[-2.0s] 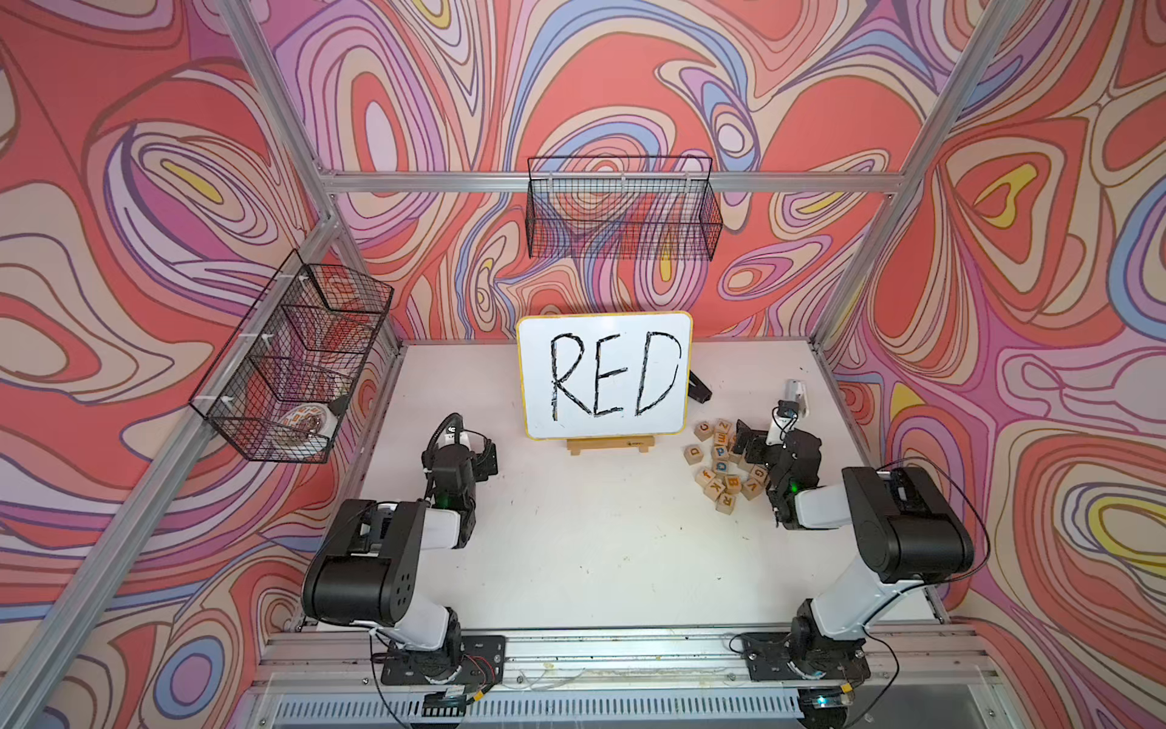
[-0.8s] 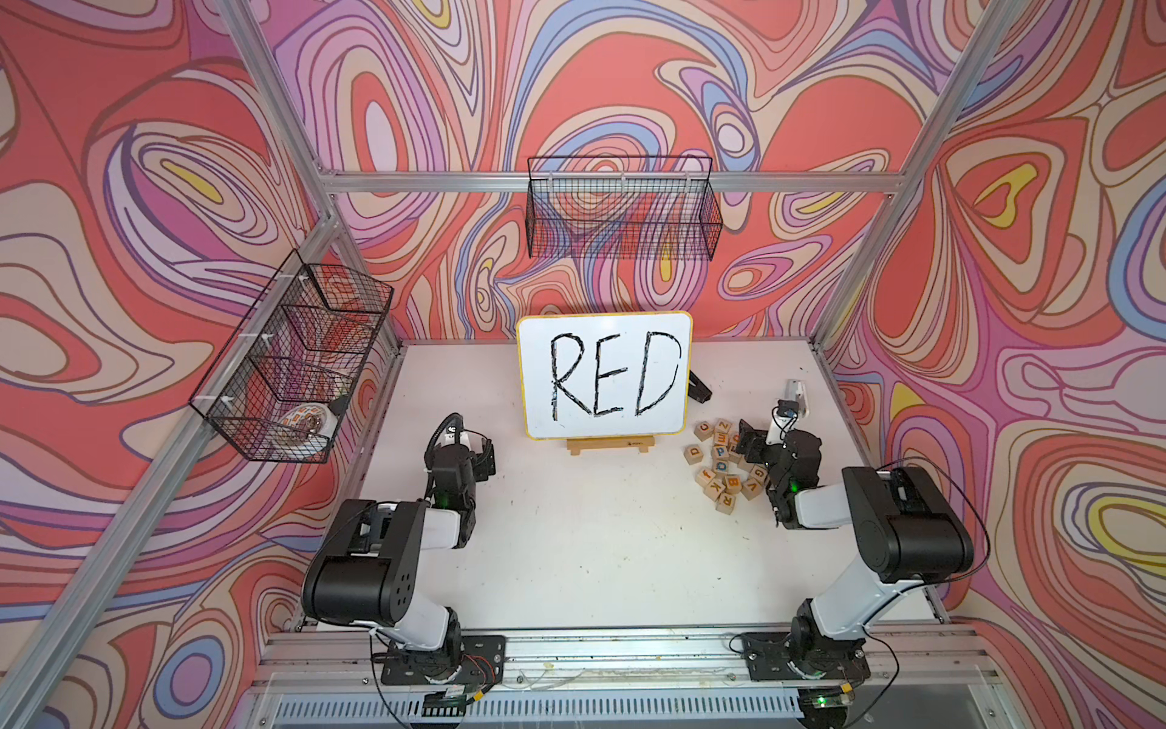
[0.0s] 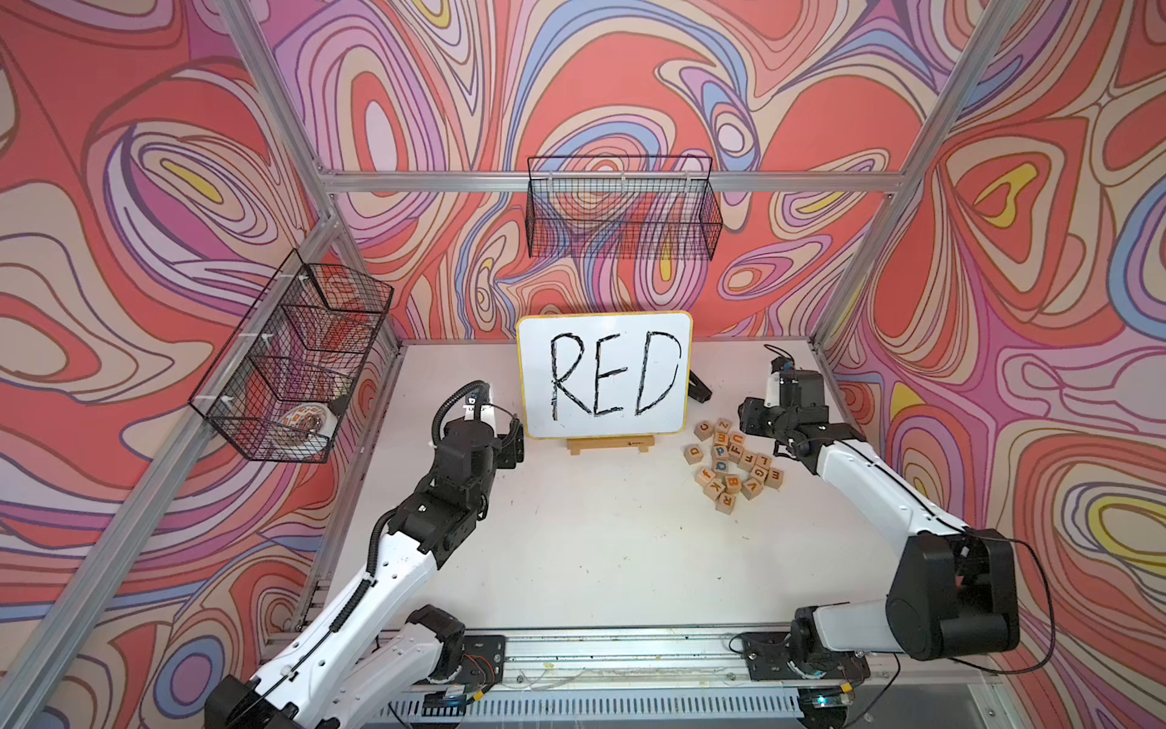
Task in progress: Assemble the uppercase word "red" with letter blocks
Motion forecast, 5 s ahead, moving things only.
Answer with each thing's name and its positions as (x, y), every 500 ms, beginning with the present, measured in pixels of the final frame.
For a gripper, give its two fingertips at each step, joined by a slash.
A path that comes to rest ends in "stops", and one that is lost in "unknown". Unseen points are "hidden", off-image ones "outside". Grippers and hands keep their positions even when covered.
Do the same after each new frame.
left gripper: (492, 443)/(519, 448) (530, 454)/(541, 470) (533, 455)/(544, 472) (536, 456)/(546, 473) (541, 457)/(550, 476) (543, 458)/(551, 477) (545, 459)/(552, 477) (545, 461)/(552, 479) stops
right gripper: (743, 421)/(769, 423) (734, 450)/(752, 441) (729, 455)/(748, 446) (735, 452)/(755, 445) (745, 459)/(765, 452) (737, 477)/(755, 468) (729, 496)/(745, 485) (723, 500)/(739, 489) (720, 505)/(736, 496) (718, 504)/(731, 497) (692, 489)/(705, 481)

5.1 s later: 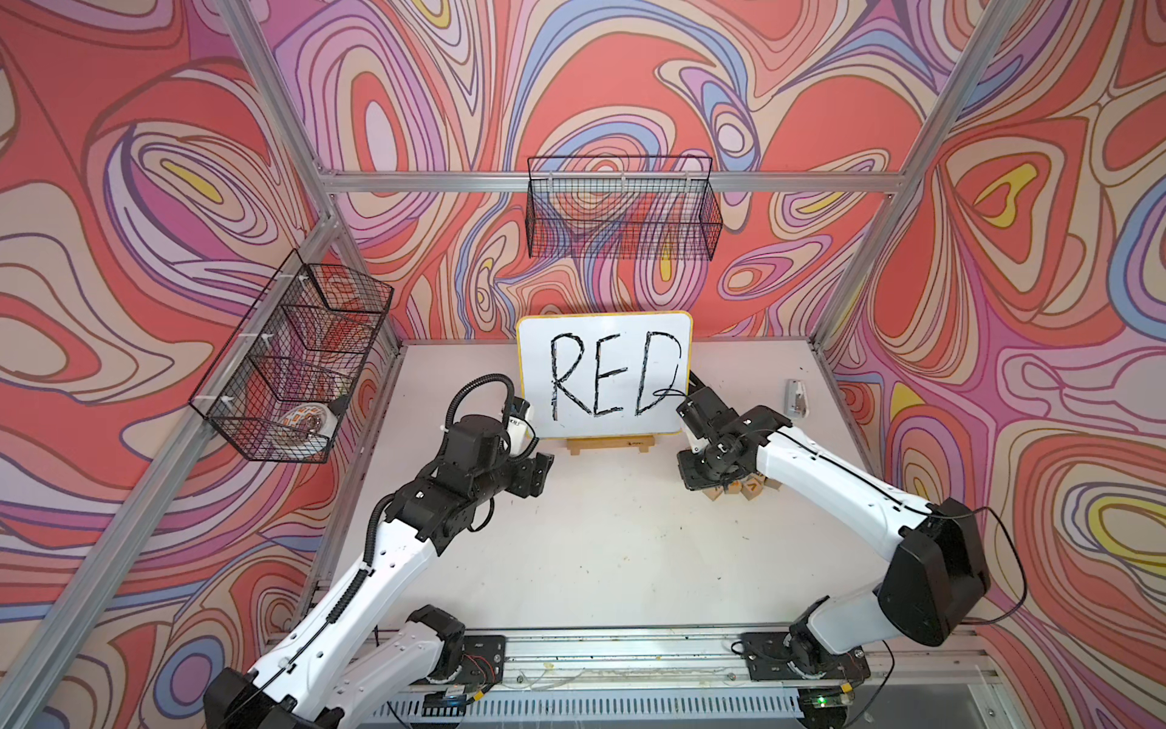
left gripper: (536, 465)/(543, 483) (515, 481)/(524, 500) (507, 488)/(516, 509) stops
right gripper: (689, 487)/(701, 479) (624, 489)/(636, 480) (588, 488)/(598, 478) (575, 495)/(583, 484) (570, 504)/(577, 493) (569, 508)/(576, 497) (568, 512)/(576, 501) (573, 507)/(583, 499) (578, 501)/(592, 496) (567, 497)/(586, 500) (562, 498)/(583, 506)

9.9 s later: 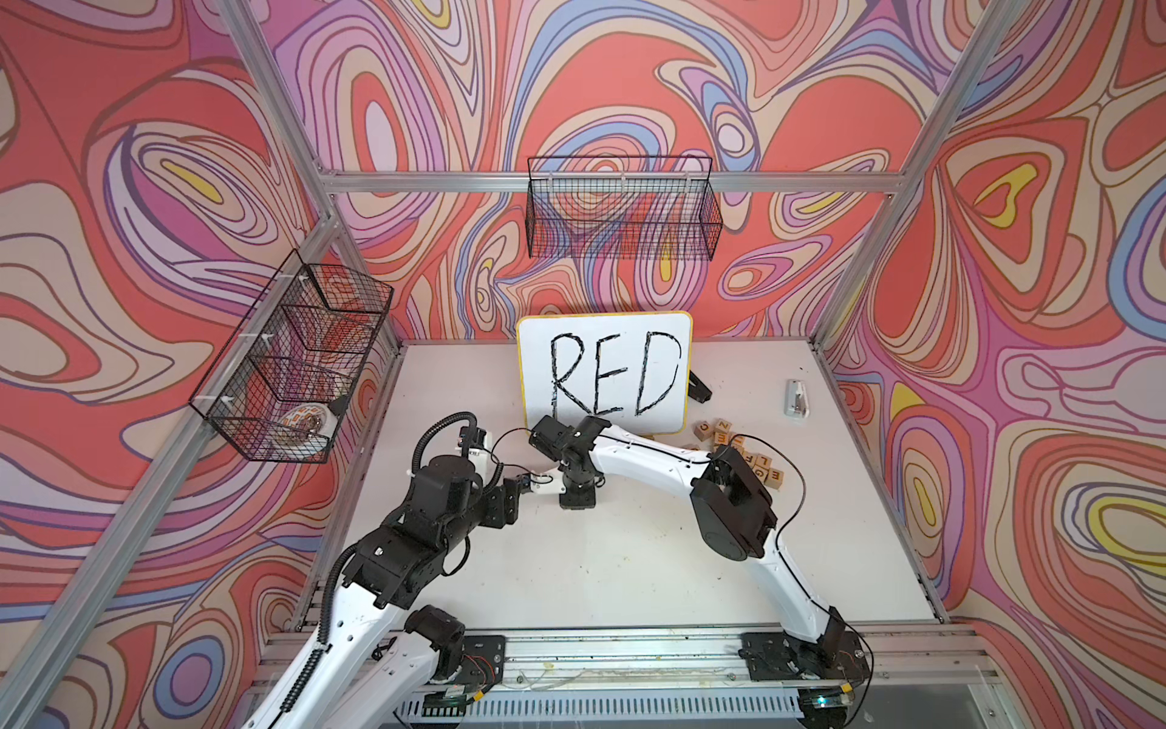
left gripper: (505, 488)/(514, 510) (505, 488)/(514, 510) (505, 488)/(514, 510) (505, 488)/(514, 510) (505, 488)/(514, 510) (525, 475)/(534, 495) (549, 457)/(558, 475) stops
right gripper: (578, 507)/(576, 494) (575, 505)/(573, 492) (570, 503)/(570, 490) (567, 503)/(567, 488) (581, 494)/(587, 477) (680, 461)/(696, 452) (751, 459)/(768, 454) (775, 473)/(786, 462) stops

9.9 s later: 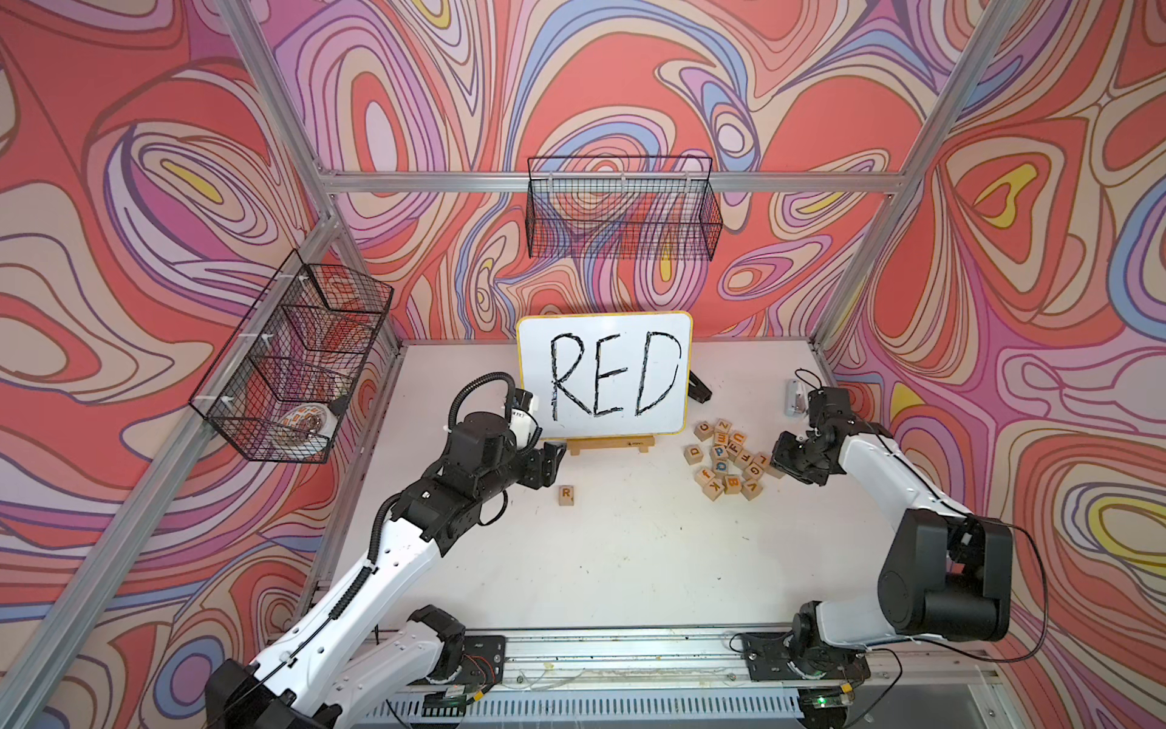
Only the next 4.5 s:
wooden letter block E: (778, 468) hidden hidden hidden hidden hidden hidden (601, 496) stops
left gripper: (548, 456)/(557, 474) (544, 458)/(553, 477) (536, 465)/(544, 485) (530, 472)/(537, 492) stops
right gripper: (772, 472)/(783, 463) (725, 468)/(737, 460) (658, 490)/(668, 481) (616, 502)/(624, 492) (605, 503)/(611, 491) (602, 501)/(607, 489) (600, 501)/(605, 488) (598, 501)/(605, 485) (595, 498)/(608, 489) (593, 495)/(611, 495)

